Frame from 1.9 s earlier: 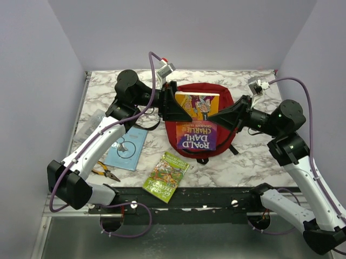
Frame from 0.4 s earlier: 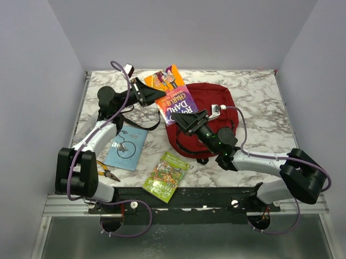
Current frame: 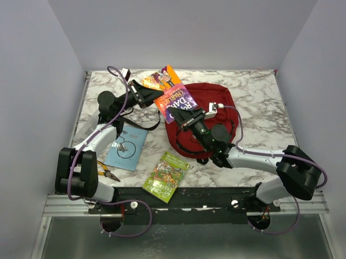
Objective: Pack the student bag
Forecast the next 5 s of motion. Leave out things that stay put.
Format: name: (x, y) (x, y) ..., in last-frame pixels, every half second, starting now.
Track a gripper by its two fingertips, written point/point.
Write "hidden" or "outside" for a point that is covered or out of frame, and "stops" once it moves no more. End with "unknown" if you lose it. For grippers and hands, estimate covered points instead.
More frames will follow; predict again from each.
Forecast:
orange and purple Roald Dahl book: (170, 94) (218, 78) (264, 105) (271, 118) (266, 125) (250, 133) (239, 132) (229, 130) (220, 129) (214, 127) hidden
robot's left gripper: (164, 92)/(163, 91) (160, 93)/(164, 87) (194, 119)/(206, 123) (208, 138)/(221, 147) (212, 140)/(221, 146) (215, 126)/(215, 126) (217, 115)/(217, 115) (222, 113)/(222, 113) (224, 114)/(224, 114) (223, 112)/(223, 112) (220, 112)/(220, 112)
robot's right gripper: (169, 109)/(169, 109) (211, 88)/(211, 89) (256, 115)/(257, 116) (264, 129)/(265, 129) (259, 136)/(260, 136) (246, 144)/(247, 144) (215, 145)/(216, 145) (217, 141)/(218, 142) (212, 133)/(213, 134) (206, 131)/(213, 140) (201, 129)/(204, 133)

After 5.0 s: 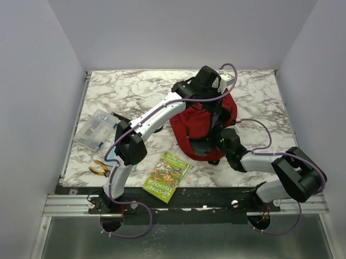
green Treehouse book: (166, 177) (166, 177) (166, 177) (166, 177) (166, 177) (166, 177) (166, 177) (166, 177) (166, 177) (161, 174) (162, 170)
robot's left gripper: (220, 112)/(220, 112) (216, 111)/(216, 111) (215, 112)/(215, 112) (216, 117)/(216, 117) (216, 116)/(216, 116) (209, 117)/(213, 118) (195, 139)/(204, 143) (162, 149)/(176, 152) (155, 162)/(169, 161) (157, 161)/(161, 160) (155, 156)/(155, 156)
robot's right gripper: (201, 130)/(204, 133) (198, 131)/(208, 138) (213, 134)/(224, 140) (222, 130)/(238, 138) (227, 124)/(239, 130) (236, 137)/(237, 138) (230, 136)/(238, 140) (210, 145)/(223, 149) (183, 185)/(195, 187) (165, 172)/(177, 174) (167, 168)/(179, 171)

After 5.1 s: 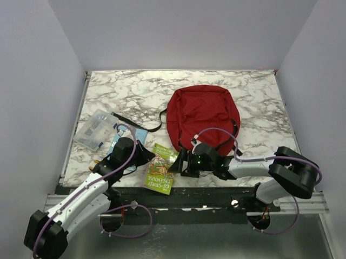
green Treehouse book: (162, 169) (163, 167) (159, 163) (153, 142) (166, 131) (171, 126) (165, 123) (159, 105) (163, 94) (182, 95) (239, 97)
robot's left gripper: (154, 155)/(154, 155) (152, 154)/(152, 154) (149, 152)/(150, 151) (132, 132)/(149, 130) (150, 114)/(163, 116) (164, 127)/(165, 132) (163, 131)/(162, 132) (157, 110)/(157, 111) (162, 98)/(162, 98) (168, 110)/(169, 108) (180, 137)/(190, 139)
robot's right gripper: (168, 171)/(180, 174) (165, 171)/(174, 176) (166, 173)/(168, 174) (161, 152)/(163, 152) (181, 140)/(182, 139) (187, 140)/(185, 138) (182, 134)/(181, 132) (179, 121)/(177, 123) (171, 110)/(168, 114) (181, 103)/(181, 104) (237, 109)/(241, 111)

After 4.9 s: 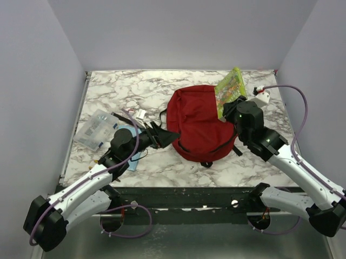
green Treehouse book: (231, 95) (271, 107) (279, 115) (263, 125) (228, 147) (222, 144) (218, 135) (215, 133) hidden hidden hidden
red backpack: (203, 123) (203, 123) (203, 123) (203, 123) (203, 124) (204, 130) (206, 132) (206, 132) (205, 129) (205, 128) (205, 126)
robot's left gripper: (172, 134)/(179, 134) (212, 142)/(224, 149) (217, 141)/(229, 148) (215, 137)/(215, 137) (221, 122)/(221, 122) (224, 121)/(224, 121) (228, 118)/(228, 118) (229, 119)/(229, 119) (226, 120)/(226, 120) (225, 120)/(225, 120) (223, 121)/(223, 121)
robot's right gripper: (226, 104)/(230, 105) (271, 119)/(274, 121) (272, 128)/(276, 130) (261, 135)/(264, 137) (228, 155)/(230, 157) (219, 149)/(219, 151) (215, 135)/(217, 139) (209, 145)/(212, 149) (203, 138)/(207, 142) (201, 146)/(208, 152) (199, 136)/(204, 138)

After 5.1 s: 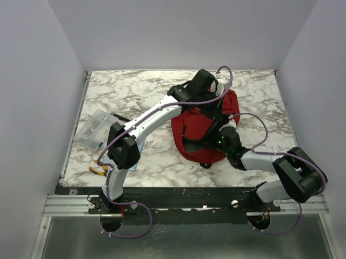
light blue book: (126, 148) (126, 148) (126, 148) (126, 148) (130, 148) (139, 148) (148, 148) (156, 148) stops
robot's left gripper: (223, 120)/(223, 120) (201, 121)/(213, 127) (136, 142)/(153, 140) (118, 155)/(132, 143) (105, 150)/(114, 134) (114, 145)/(120, 130) (135, 156)/(142, 141) (151, 166)/(159, 152) (135, 144)/(150, 135) (134, 127)/(149, 122) (137, 133)/(151, 128)
robot's right gripper: (198, 134)/(204, 137) (204, 146)/(214, 150) (201, 143)/(211, 142) (165, 145)/(174, 140) (154, 148)/(163, 144) (156, 151)/(165, 147) (155, 157)/(166, 154) (164, 158)/(175, 157) (169, 156)/(180, 162) (170, 154)/(180, 162) (170, 153)/(180, 161)

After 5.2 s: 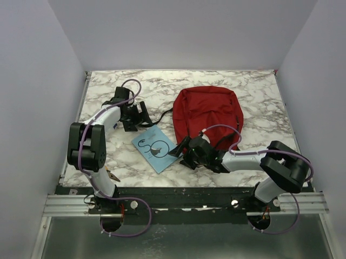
light blue book: (156, 148) (157, 150) (156, 150) (160, 149) (171, 145) (182, 140) (188, 139) (189, 140) (185, 130) (178, 110) (169, 104)
robot's left gripper: (138, 129)/(152, 123) (143, 133)/(155, 124) (143, 135)/(154, 125) (142, 137)/(153, 126) (150, 143)/(159, 130) (168, 148)/(177, 133) (169, 149)/(177, 134) (170, 150)/(179, 135) (154, 137)/(161, 129) (155, 127)/(157, 124) (164, 117)/(166, 114)
robot's right gripper: (170, 153)/(180, 161) (168, 152)/(178, 160) (164, 155)/(177, 160) (163, 155)/(176, 159) (174, 127)/(188, 132) (190, 116)/(206, 118) (193, 129)/(205, 130) (195, 141)/(197, 141) (197, 137)/(197, 137) (191, 115)/(191, 115) (177, 119)/(177, 120)

